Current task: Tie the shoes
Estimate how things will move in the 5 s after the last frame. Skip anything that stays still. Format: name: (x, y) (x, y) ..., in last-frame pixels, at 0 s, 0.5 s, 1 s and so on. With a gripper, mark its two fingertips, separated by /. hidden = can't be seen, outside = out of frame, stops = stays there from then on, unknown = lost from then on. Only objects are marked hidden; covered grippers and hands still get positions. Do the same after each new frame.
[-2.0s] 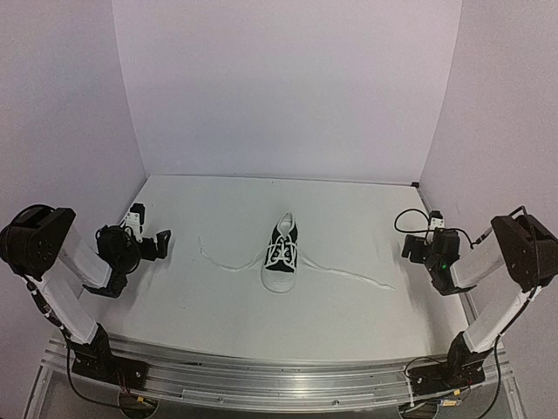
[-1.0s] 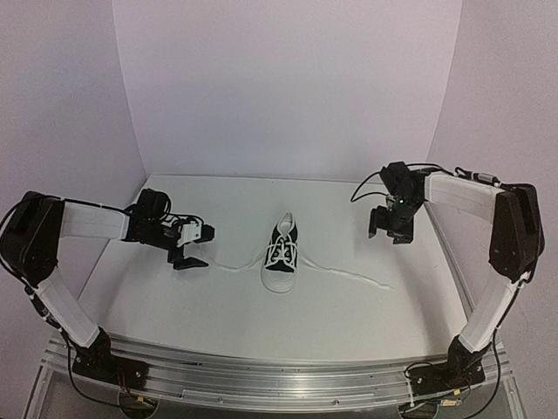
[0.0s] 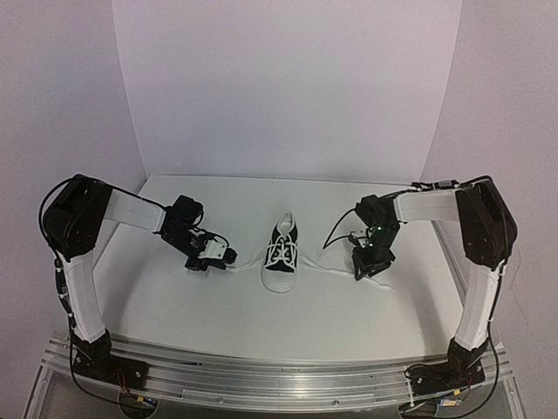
white shoelace end: (228, 265) (233, 247) (243, 243) (244, 240) (242, 233) (236, 226) (233, 224) (233, 224) (233, 229) (230, 252) (233, 265)
white shoelace end: (342, 272) (338, 264) (288, 198) (267, 229) (250, 250) (250, 250) (250, 250) (250, 251) (251, 254) (260, 252) (275, 251)
robot's left gripper: (224, 268)/(224, 268) (225, 241)/(225, 241) (241, 232)/(241, 232) (244, 232)/(244, 232) (239, 215)/(239, 215) (229, 211)/(229, 211) (227, 207)/(227, 207) (227, 207)/(227, 207) (227, 213)/(227, 213) (235, 243)/(235, 243) (237, 252)/(230, 276)
robot's right gripper: (357, 278)/(369, 275) (358, 262)/(358, 262) (279, 158)/(279, 158) (235, 220)/(244, 222) (247, 193)/(264, 197) (226, 250)/(237, 240) (221, 251)/(232, 242) (233, 259)/(240, 254) (235, 265)/(235, 265) (260, 254)/(260, 254) (282, 264)/(283, 264)

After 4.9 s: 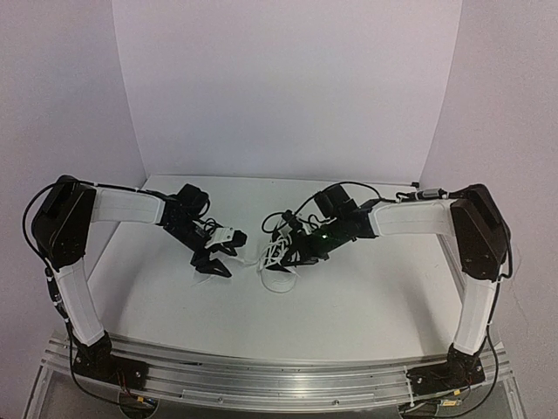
white shoelace end: (234, 264) (230, 270) (230, 272) (233, 275) stops
robot's left gripper: (235, 256)/(230, 276) (254, 214)/(254, 227) (265, 236)/(267, 245) (265, 241)/(266, 249) (267, 239)/(268, 248) (268, 227)/(268, 237) (270, 237)/(270, 248) (268, 245)/(269, 252) (269, 234)/(269, 234) stops
robot's right gripper: (282, 264)/(282, 264) (291, 266)/(291, 266) (289, 263)/(289, 263) (289, 263)/(289, 263) (289, 264)/(289, 264) (290, 267)/(290, 267) (290, 267)/(290, 267) (290, 267)/(291, 267) (294, 262)/(294, 262) (277, 237)/(278, 237) (277, 243)/(277, 243)

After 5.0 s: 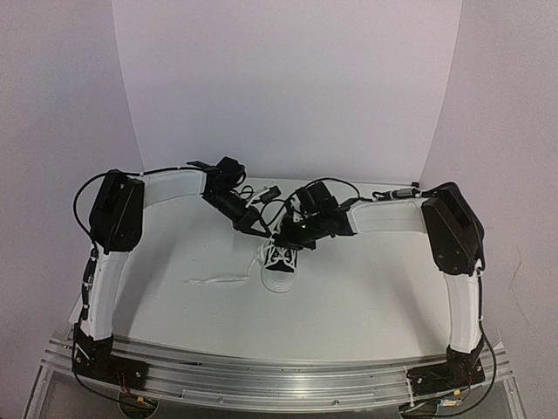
robot's left gripper: (270, 236)/(270, 236) (271, 240)/(271, 241) (263, 208)/(264, 213) (265, 227)/(268, 235) (267, 229)/(267, 237) (268, 232)/(267, 238) (270, 233)/(269, 238) (268, 235)/(268, 235) stops
robot's right gripper: (277, 243)/(277, 243) (273, 237)/(273, 237) (278, 238)/(278, 238) (278, 238)/(278, 238) (278, 238)/(278, 238) (276, 236)/(276, 236) (271, 234)/(271, 234) (270, 235)/(273, 237) (262, 234)/(277, 231) (208, 285)/(213, 265) (204, 288)/(209, 266)

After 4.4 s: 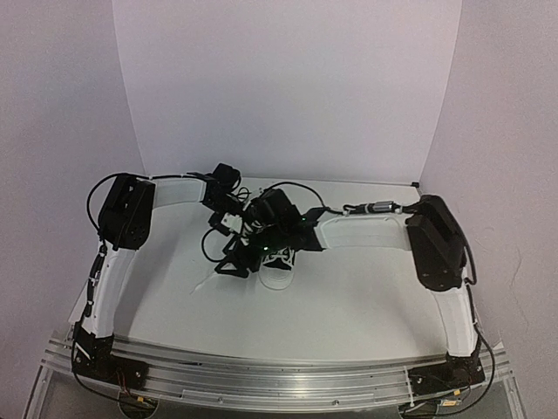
white shoelace end: (230, 265) (232, 268) (233, 270) (235, 272) (267, 238) (297, 226) (318, 237) (336, 245) (334, 250) (331, 254) (330, 254)
white shoelace end: (266, 239) (266, 239) (266, 238) (266, 238) (265, 238) (259, 236) (249, 231) (241, 227) (237, 228) (241, 229) (247, 216)
robot's left gripper: (268, 232)/(268, 232) (268, 232)/(268, 232) (268, 231)/(268, 231) (266, 231)/(266, 231) (260, 232)/(260, 232) (252, 221)/(252, 221) (225, 225)/(225, 225) (207, 209)/(207, 209) (203, 217)/(203, 217) (225, 212)/(225, 212) (237, 180)/(237, 180)
robot's right gripper: (218, 270)/(226, 252) (207, 291)/(212, 268) (208, 287)/(214, 269) (218, 281)/(218, 281) (270, 221)/(270, 221) (344, 222)/(344, 222) (381, 239)/(381, 239) (380, 238)/(381, 238) (375, 254)/(375, 254) (362, 246)/(379, 260) (280, 213)/(296, 201)

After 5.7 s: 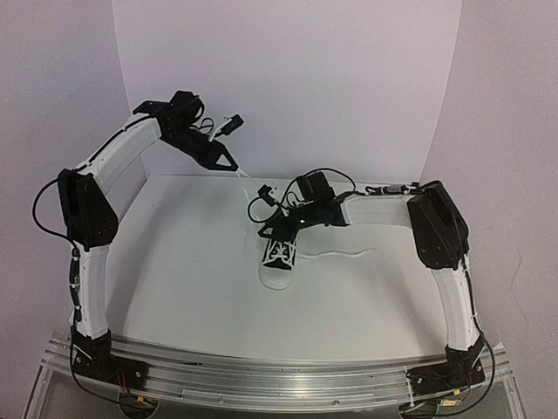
white shoelace end: (248, 204) (245, 214) (250, 240) (256, 241) (257, 241) (258, 247) stops
robot's left gripper: (236, 169)/(236, 169) (235, 173)/(235, 173) (220, 239)/(219, 254) (259, 216)/(259, 223) (267, 225)/(267, 226) (280, 235)/(280, 237) (281, 234)/(281, 234) (284, 235)/(284, 235) stops
robot's right gripper: (260, 235)/(267, 226) (261, 229)/(261, 229) (264, 231)/(264, 231) (267, 223)/(267, 222) (268, 222)/(268, 222) (269, 221)/(269, 221) (268, 219)/(269, 219) (270, 221)/(282, 216) (291, 221)/(311, 220) (362, 231)/(384, 241) (358, 248)/(374, 254)

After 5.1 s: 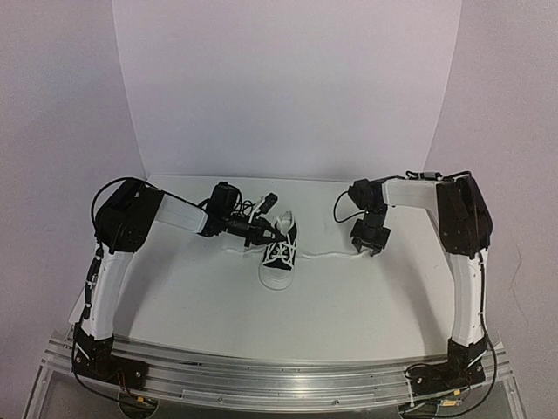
white shoelace end: (330, 254) (325, 244) (303, 219) (289, 225) (281, 229) (280, 229) (279, 229) (276, 228) stops
robot's left gripper: (283, 238)/(283, 238) (283, 239)/(283, 239) (282, 240)/(282, 240) (282, 240)/(282, 240) (282, 240)/(282, 240) (283, 239)/(283, 239) (283, 238)/(283, 238) (280, 229)/(279, 237) (266, 203)/(266, 215) (269, 224)/(269, 234) (261, 237)/(261, 237)
robot's right gripper: (360, 250)/(372, 255) (351, 218)/(351, 218) (262, 169)/(262, 169) (255, 191)/(268, 202) (276, 160)/(294, 174) (279, 214)/(296, 218) (269, 218)/(278, 218) (275, 218)/(276, 218) (277, 216)/(277, 216) stops

